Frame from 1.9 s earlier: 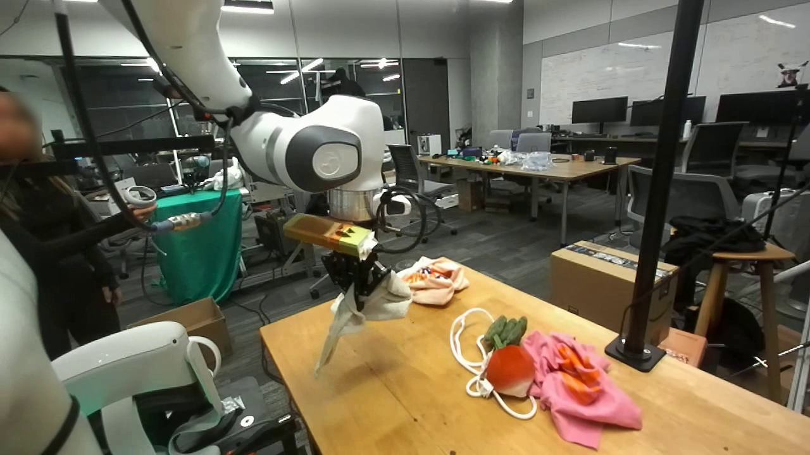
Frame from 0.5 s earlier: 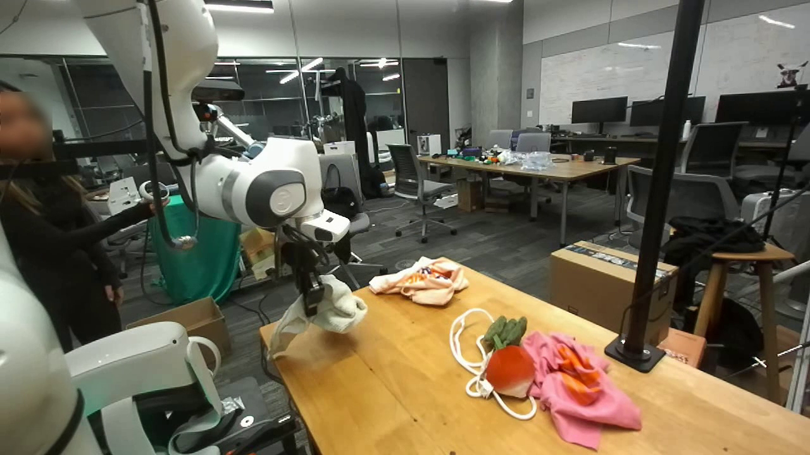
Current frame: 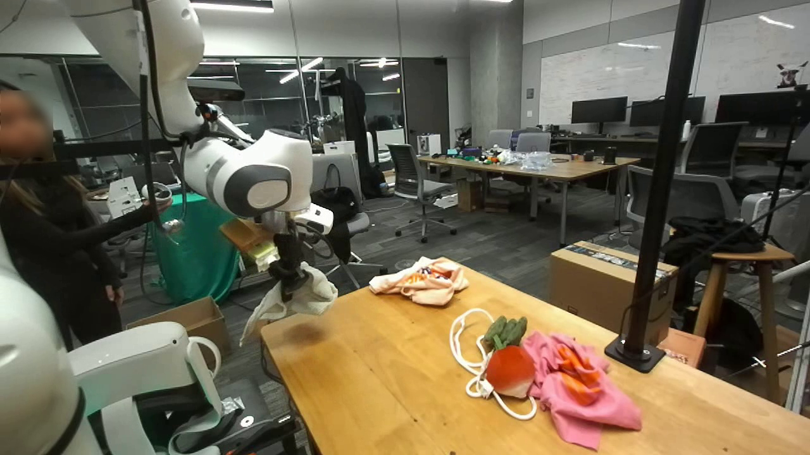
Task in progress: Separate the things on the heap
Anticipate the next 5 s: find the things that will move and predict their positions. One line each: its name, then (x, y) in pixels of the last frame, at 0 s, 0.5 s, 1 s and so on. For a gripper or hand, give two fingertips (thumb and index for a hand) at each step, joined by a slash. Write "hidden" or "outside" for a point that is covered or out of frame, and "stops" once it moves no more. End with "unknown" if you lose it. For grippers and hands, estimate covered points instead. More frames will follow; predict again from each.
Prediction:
white cloth: (292, 298) (297, 301) (311, 298) (314, 311) (316, 324) stops
hand on the right: (158, 200)/(172, 198) (160, 204)/(174, 202) (161, 206)/(175, 205) (165, 210)/(179, 207) (170, 213)/(184, 209) (177, 228)/(193, 225) (171, 248)/(188, 245) (156, 262)/(174, 262) (146, 272)/(165, 273) (139, 273)/(158, 274) (132, 268)/(151, 269)
gripper: (286, 299)/(283, 296) (290, 300)/(286, 297) (305, 296)/(299, 292) (329, 299)/(307, 287) (387, 297)/(354, 290) (429, 279)/(397, 280) (475, 292)/(442, 293) (521, 320)/(485, 316) (527, 356)/(493, 343) (524, 374)/(495, 359) (518, 380)/(507, 373)

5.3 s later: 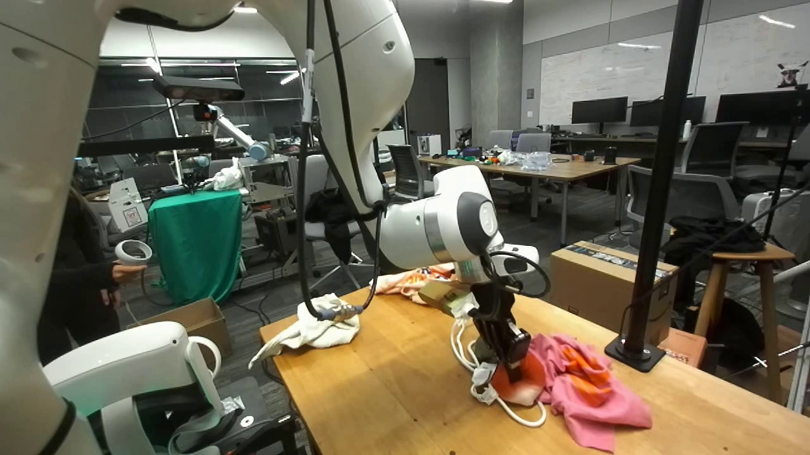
red plush vegetable with green leaves: (514, 369) (518, 373) (532, 392) (543, 427) hidden hidden hidden (456, 447) stops
hand on the right: (128, 265)/(147, 267) (98, 256)/(117, 258) (62, 254)/(81, 258) (49, 260)/(66, 264) (56, 264)/(72, 267) (67, 260)/(84, 263) (78, 255)/(96, 259) (107, 239)/(128, 241) (133, 237)/(154, 238) (160, 239)/(178, 239) (166, 255)/(185, 255)
gripper: (515, 378)/(511, 375) (520, 377)/(517, 375) (536, 386)/(531, 384) (542, 447)/(537, 443) outside outside outside (483, 427)/(438, 403) (472, 370)/(430, 358) (476, 331)/(437, 323) (475, 329)/(437, 322)

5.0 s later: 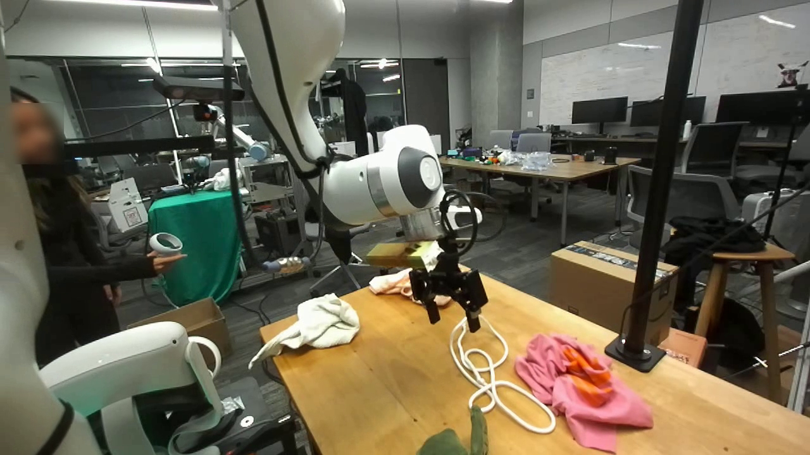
white rope: (494, 375) (494, 375) (494, 375) (494, 375) (494, 376) (493, 377) (483, 375) (460, 368) (444, 359) (439, 355) (439, 354)
hand on the right: (166, 255)/(185, 255) (162, 272)/(182, 269) (158, 283)/(179, 279) (152, 293)/(173, 289) (148, 293)/(169, 289) (146, 288)/(166, 284) (146, 273)/(166, 269) (144, 258)/(164, 253) (148, 241)/(167, 237) (145, 216)/(165, 215) (122, 178)/(143, 179)
gripper: (475, 329)/(437, 322) (485, 347)/(448, 334) (499, 359)/(458, 342) (503, 379)/(460, 359) (503, 401)/(460, 377) (503, 402)/(460, 376) (482, 398)/(441, 374) (443, 395)/(403, 373) (398, 384)/(359, 365) (380, 363)/(342, 347) (404, 313)/(361, 308)

